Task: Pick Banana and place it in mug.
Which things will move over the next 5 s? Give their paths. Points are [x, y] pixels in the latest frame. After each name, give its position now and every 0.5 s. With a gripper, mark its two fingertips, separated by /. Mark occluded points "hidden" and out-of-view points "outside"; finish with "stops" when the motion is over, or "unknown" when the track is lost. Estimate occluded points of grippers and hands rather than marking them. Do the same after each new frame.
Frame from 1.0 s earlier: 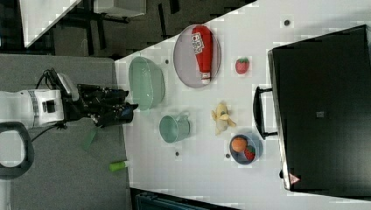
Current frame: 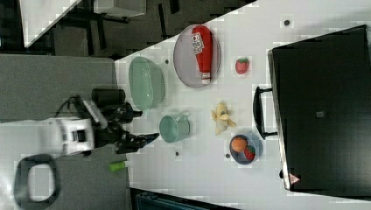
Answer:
yellow peeled toy banana: [222, 118] [222, 118] [222, 118] [222, 118] [221, 116] [204, 112] [158, 106] [129, 117] [126, 126] [145, 128] [165, 129]
black robot gripper: [142, 113]/[159, 135] [168, 115]/[183, 131] [194, 117]/[208, 127] [220, 119]/[233, 123] [222, 119]/[230, 122] [206, 118]/[212, 120] [162, 114]/[168, 115] [133, 124]/[139, 126] [125, 132]/[131, 134] [133, 131]/[143, 136] [142, 130]/[154, 137]

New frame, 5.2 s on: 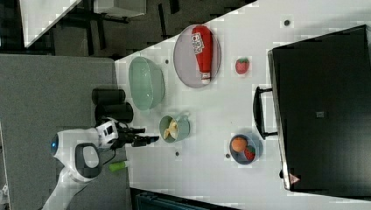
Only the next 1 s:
black robot gripper: [145, 130]/[159, 138] [132, 119]/[144, 130] [122, 111]/[133, 124]

